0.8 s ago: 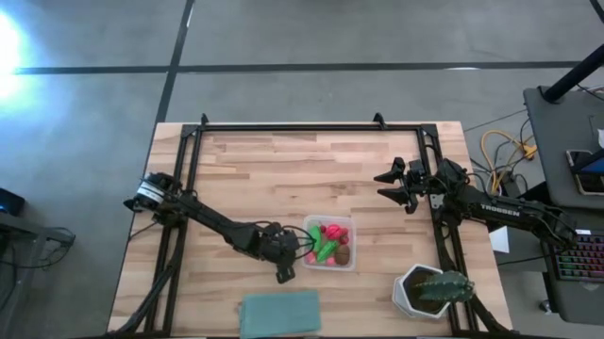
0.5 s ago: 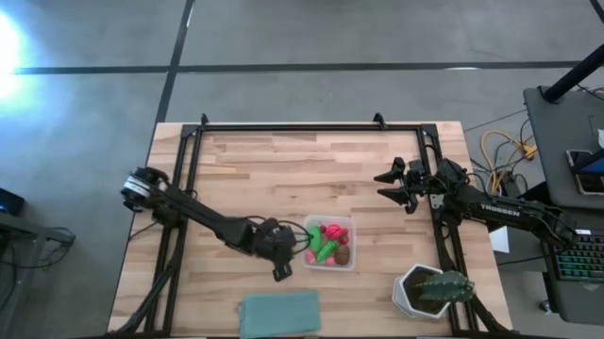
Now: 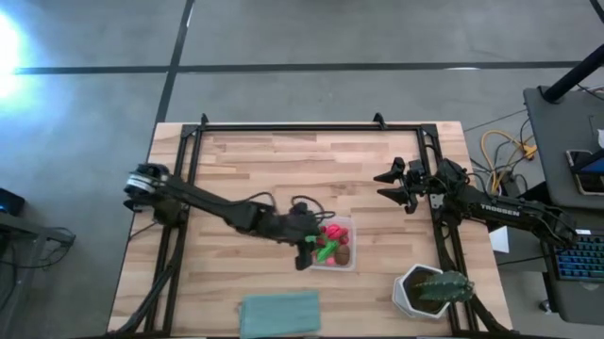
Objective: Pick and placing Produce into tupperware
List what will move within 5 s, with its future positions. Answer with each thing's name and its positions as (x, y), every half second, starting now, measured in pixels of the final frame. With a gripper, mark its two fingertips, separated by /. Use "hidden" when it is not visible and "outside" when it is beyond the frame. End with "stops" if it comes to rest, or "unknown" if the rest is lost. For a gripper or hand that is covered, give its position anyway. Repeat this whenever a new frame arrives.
small reddish-brown toy fruit: (322, 241) (330, 253) stops
robot's left gripper: (325, 235)/(326, 244) (329, 233)/(331, 251) (291, 205)/(294, 223) (263, 209)/(255, 227) (246, 214)/(235, 230) (233, 219)/(221, 233) (237, 222)/(228, 238) (239, 224)/(231, 240) stops

